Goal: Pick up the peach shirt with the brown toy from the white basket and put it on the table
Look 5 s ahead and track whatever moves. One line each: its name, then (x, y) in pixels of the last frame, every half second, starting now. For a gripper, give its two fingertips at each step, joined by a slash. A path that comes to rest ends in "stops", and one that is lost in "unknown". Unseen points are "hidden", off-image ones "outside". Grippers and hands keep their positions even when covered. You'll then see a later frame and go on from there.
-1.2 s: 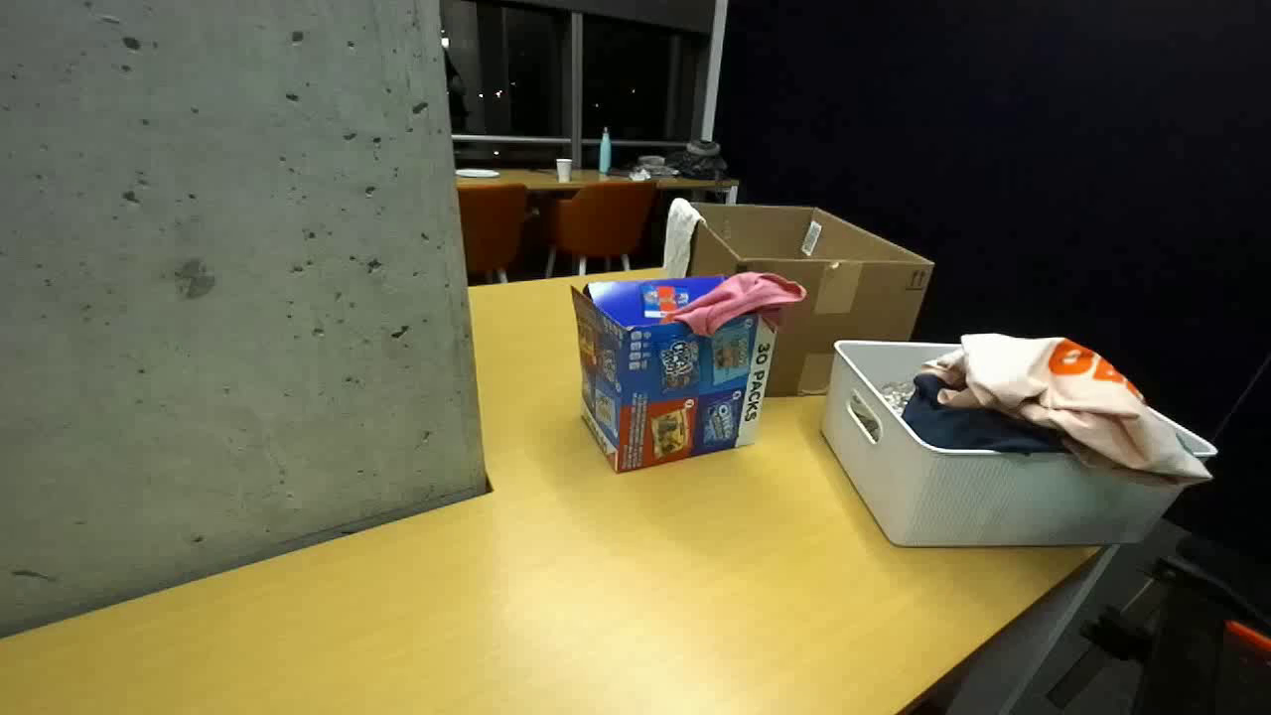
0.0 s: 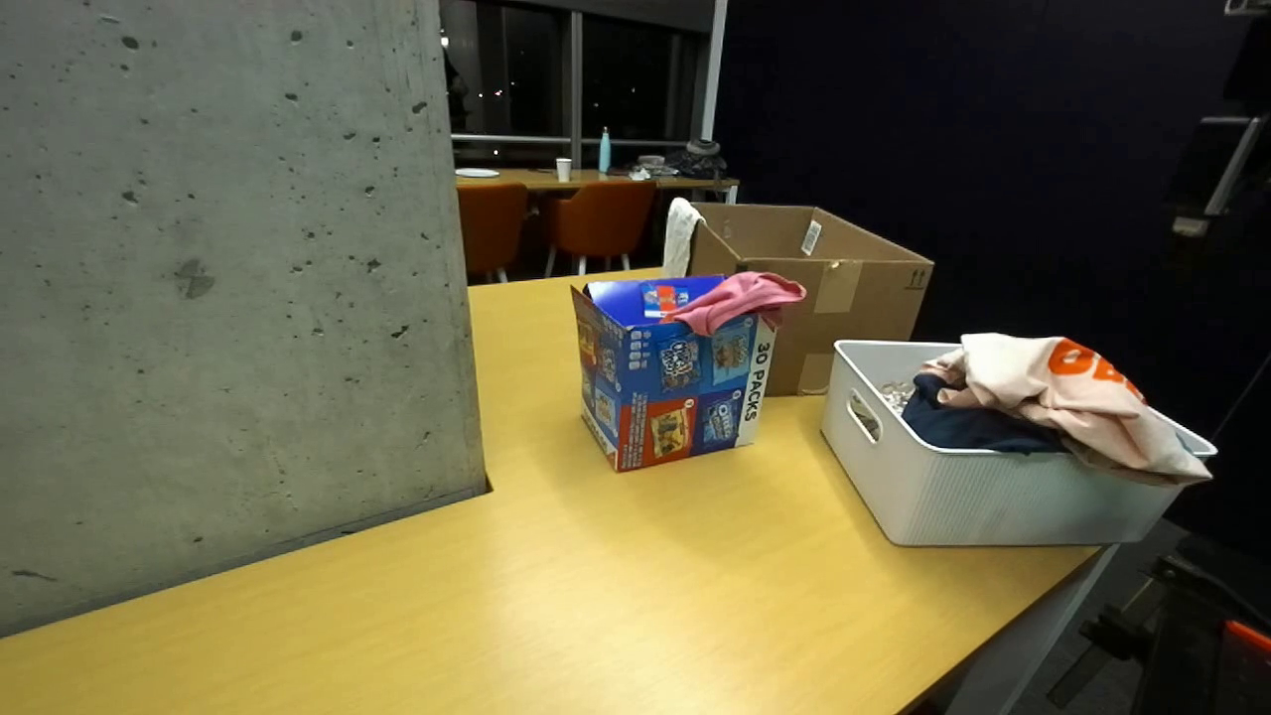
peach printed shirt: (1061, 397) (1059, 399) (1058, 402) (1057, 406) (1060, 395) (1057, 345) (1039, 306) (986, 363) (942, 438) (915, 483) (861, 485)
brown plush toy: hidden hidden hidden hidden hidden (1033, 350) (1003, 308) (948, 384) hidden hidden hidden
gripper: (1257, 249)/(1188, 264) (1210, 321)/(1140, 331) (1172, 392)/(1105, 404) (1140, 410)/(1096, 418) (1109, 395)/(1102, 396) (1081, 302)/(1075, 302) (1069, 216)/(1063, 217) (990, 255)/(984, 256) (949, 405)/(945, 409) (929, 429)/(925, 433) (888, 391)/(884, 394)

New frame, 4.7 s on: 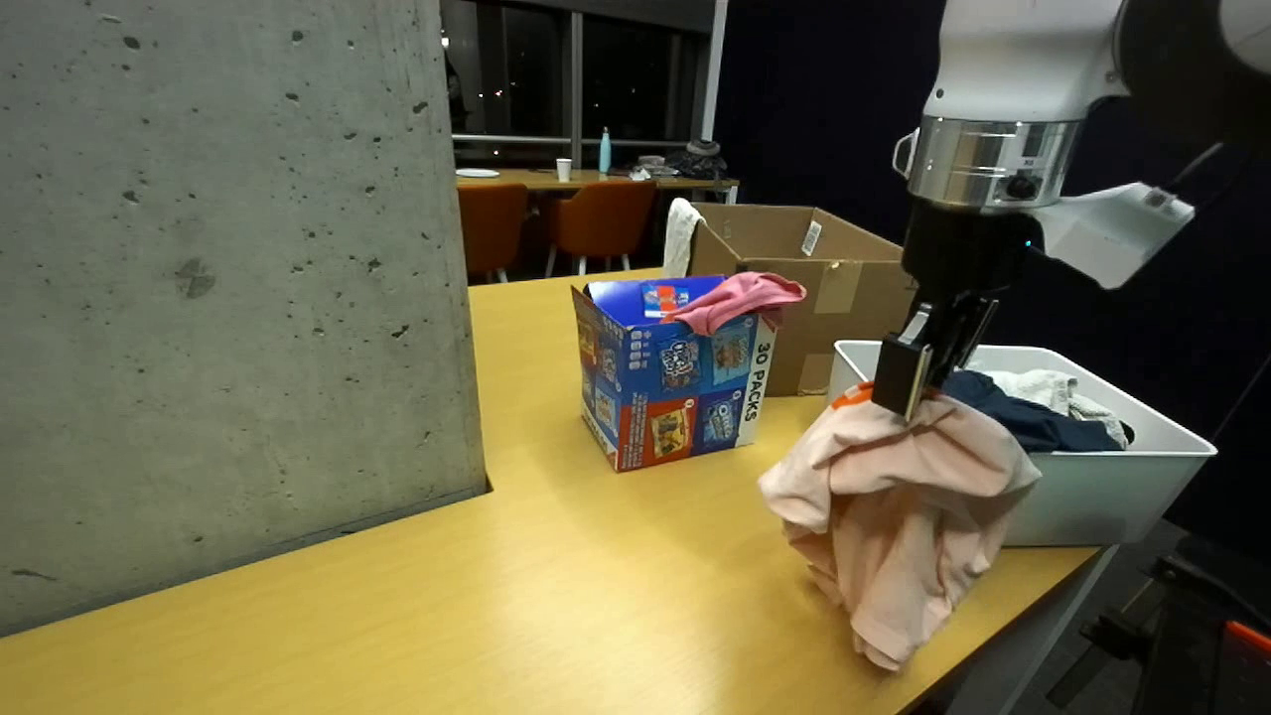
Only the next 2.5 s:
peach printed shirt: (902, 505) (825, 467) (739, 505) (673, 590) stops
gripper: (918, 414)/(913, 417) (845, 385)/(840, 388) (753, 414)/(749, 417) (742, 384)/(712, 402) (851, 314)/(799, 337) (968, 278)/(913, 296)

